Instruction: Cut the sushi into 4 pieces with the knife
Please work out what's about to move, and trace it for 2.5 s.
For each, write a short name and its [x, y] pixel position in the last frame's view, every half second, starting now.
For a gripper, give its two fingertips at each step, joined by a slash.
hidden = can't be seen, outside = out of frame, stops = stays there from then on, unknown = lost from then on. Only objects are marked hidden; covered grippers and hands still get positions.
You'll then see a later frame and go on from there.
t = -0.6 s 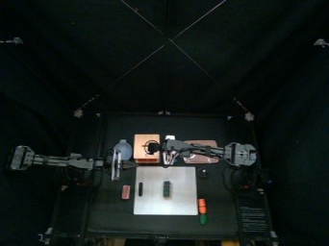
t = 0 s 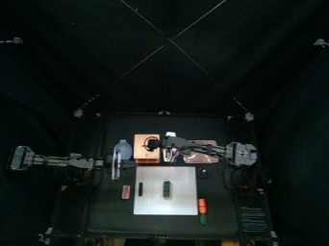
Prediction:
red plastic knife: [172, 152] [171, 150] [170, 149] [168, 159] [169, 162] [169, 162]
left gripper: [139, 164]/[139, 165] [138, 164]/[138, 165] [137, 163]/[137, 164] [141, 155]/[141, 165] [151, 155]/[150, 165] [156, 155]/[154, 166]
right gripper: [173, 152]/[173, 149] [176, 151]/[176, 149] [179, 151]/[179, 149] [181, 161]/[182, 159] [182, 163]/[182, 161] [182, 164]/[182, 162]

